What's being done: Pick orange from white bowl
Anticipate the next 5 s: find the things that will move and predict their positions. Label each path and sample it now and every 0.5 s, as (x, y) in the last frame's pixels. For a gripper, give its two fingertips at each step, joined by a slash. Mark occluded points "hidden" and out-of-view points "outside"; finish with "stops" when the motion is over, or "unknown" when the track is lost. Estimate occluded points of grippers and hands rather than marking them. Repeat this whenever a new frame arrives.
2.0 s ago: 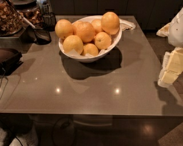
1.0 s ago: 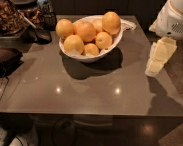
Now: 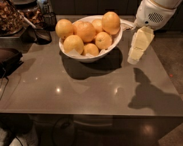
robot gripper with yellow fingers: (132, 62)/(134, 25) (119, 49)/(125, 19) (111, 39)/(118, 13) (103, 37)/(110, 12) (93, 34)/(99, 11) (90, 34)/(96, 12) (87, 33)/(92, 12) (84, 32)/(88, 12) (83, 31)/(87, 12) (84, 33)/(87, 14) (84, 34)/(87, 16)

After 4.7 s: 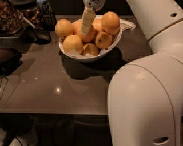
orange: (85, 32) (85, 32) (85, 32) (85, 32) (85, 32) (85, 32) (85, 32) (85, 32) (86, 30) (86, 27) (87, 24)
robot gripper with yellow fingers: (84, 33)/(87, 15) (84, 35)/(87, 16) (84, 36)/(86, 18) (85, 38)/(87, 19) (85, 40)/(87, 21) (85, 41)/(87, 23) (85, 41)/(86, 25) (84, 40)/(86, 27) (84, 38)/(86, 24) (85, 36)/(87, 21) (85, 34)/(87, 19)

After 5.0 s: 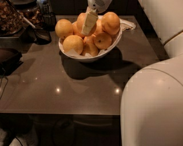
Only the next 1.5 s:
orange: (87, 24) (87, 25) (87, 25) (88, 28)
robot gripper with yellow fingers: (85, 34)/(87, 19) (84, 35)/(87, 18) (84, 35)/(87, 18) (83, 39)/(87, 20)

